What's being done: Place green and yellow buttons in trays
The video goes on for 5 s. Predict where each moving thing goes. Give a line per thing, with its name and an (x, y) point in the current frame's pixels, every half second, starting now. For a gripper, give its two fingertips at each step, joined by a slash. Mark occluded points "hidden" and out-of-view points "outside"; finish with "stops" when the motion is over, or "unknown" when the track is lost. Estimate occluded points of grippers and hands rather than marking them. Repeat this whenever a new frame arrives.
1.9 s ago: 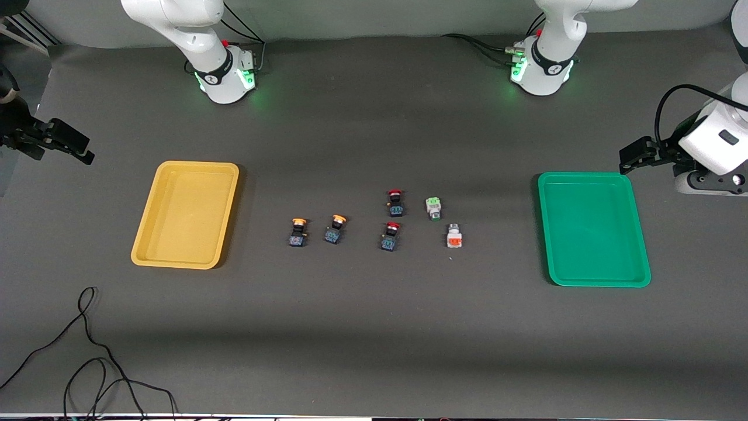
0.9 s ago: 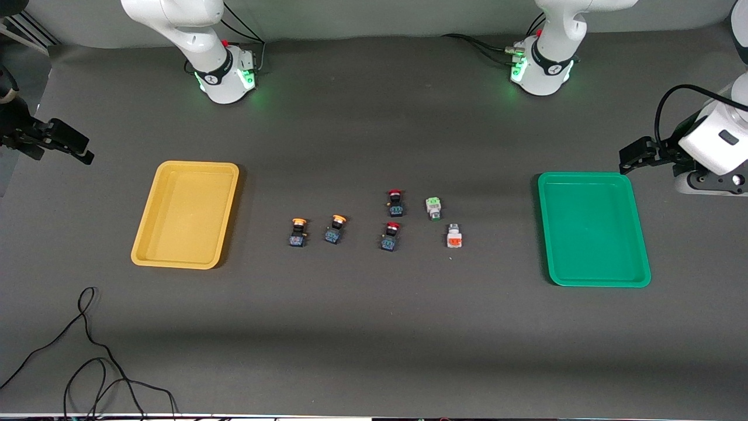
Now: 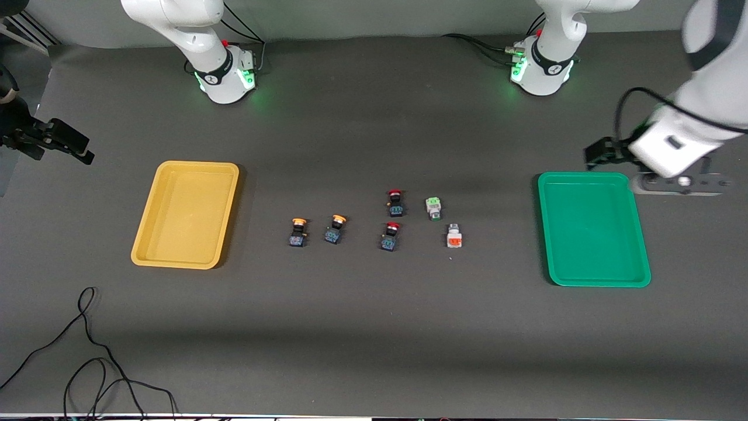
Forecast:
green-topped white button: (434, 208) (434, 208) (434, 208) (434, 208) hidden hidden hidden hidden hidden (598, 231) (572, 234)
yellow-capped black button: (298, 232) (298, 232) (298, 232) (298, 232) (298, 232) (298, 232) (298, 232) (298, 232) (298, 232) (293, 232) (263, 232)
robot's left gripper: (589, 166)/(636, 167) (490, 169)/(532, 166) (417, 153)/(455, 149) (411, 180)/(444, 175) (417, 200)/(446, 195) (424, 210)/(449, 205) (427, 212)/(440, 210) (438, 215)/(452, 212) (534, 218)/(550, 215) (589, 233)/(605, 232) (564, 235)/(578, 235)
robot's right gripper: (44, 156)/(90, 161) (44, 157)/(90, 161) (44, 161)/(87, 166) (89, 181)/(128, 185) (155, 212)/(191, 216) (231, 225)/(265, 227) (262, 236)/(293, 237) (273, 241)/(303, 241) (283, 237)/(310, 238) (286, 241)/(299, 241) (253, 238)/(267, 239)

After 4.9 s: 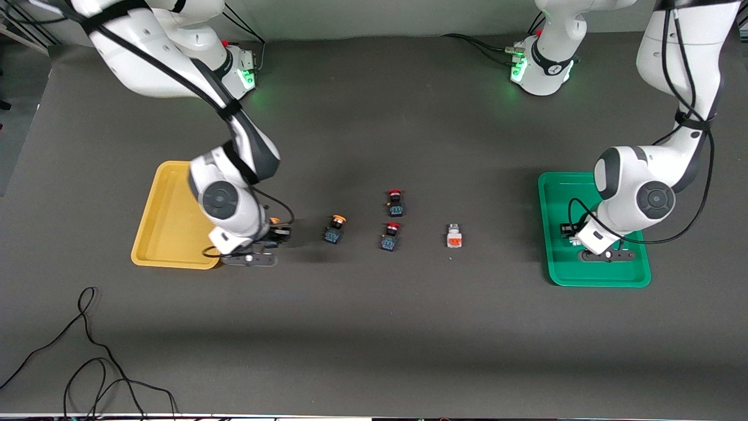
white and orange button: (453, 236) (453, 236) (453, 236) (453, 236) hidden hidden hidden hidden hidden hidden (616, 229)
yellow-capped black button: (275, 232) (217, 235) (205, 234) (202, 232) (201, 232) (201, 232) (201, 232) (201, 232) hidden hidden (201, 232)
robot's left gripper: (565, 235)/(579, 235) (569, 241)/(600, 241) (609, 233)/(650, 234) (550, 232)/(590, 230) (466, 226)/(504, 221) (445, 235)/(478, 232) (440, 240)/(470, 238) (448, 244)/(461, 242) (474, 234)/(489, 231) (586, 222)/(602, 221) (622, 232)/(637, 231)
robot's right gripper: (264, 239)/(278, 240) (210, 239)/(224, 240) (194, 239)/(208, 238) (194, 236)/(207, 236) (191, 234)/(208, 236) (168, 232)/(199, 236) (138, 236)/(173, 240) (171, 237)/(204, 242) (239, 239)/(271, 250) (302, 241)/(329, 255) (313, 238)/(340, 250)

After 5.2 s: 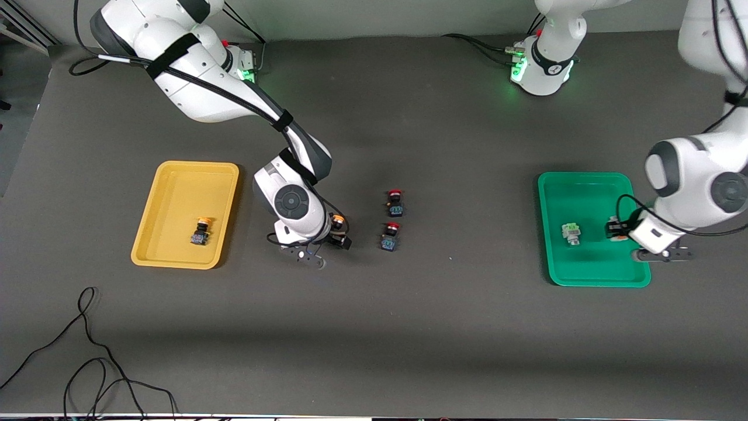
yellow-capped black button: (334, 229) (332, 233) (315, 235) (232, 221) (148, 220) (150, 220) (166, 222) (169, 224) stops
robot's left gripper: (610, 235)/(624, 234) (598, 234)/(612, 234) (604, 234)/(637, 234) (642, 220)/(682, 220) (651, 186)/(697, 188) (615, 177)/(661, 179) (613, 170)/(661, 173) (615, 169)/(663, 172) (615, 169)/(663, 172) (624, 170)/(672, 172) (626, 170)/(675, 171)
robot's right gripper: (315, 234)/(342, 245) (326, 232)/(340, 237) (306, 239)/(319, 244) (220, 221)/(235, 226) (140, 223)/(155, 225) (147, 226)/(161, 226) (162, 226)/(175, 226) (164, 228)/(179, 228) (145, 220)/(173, 220) (125, 197)/(157, 199) (62, 157)/(101, 161)

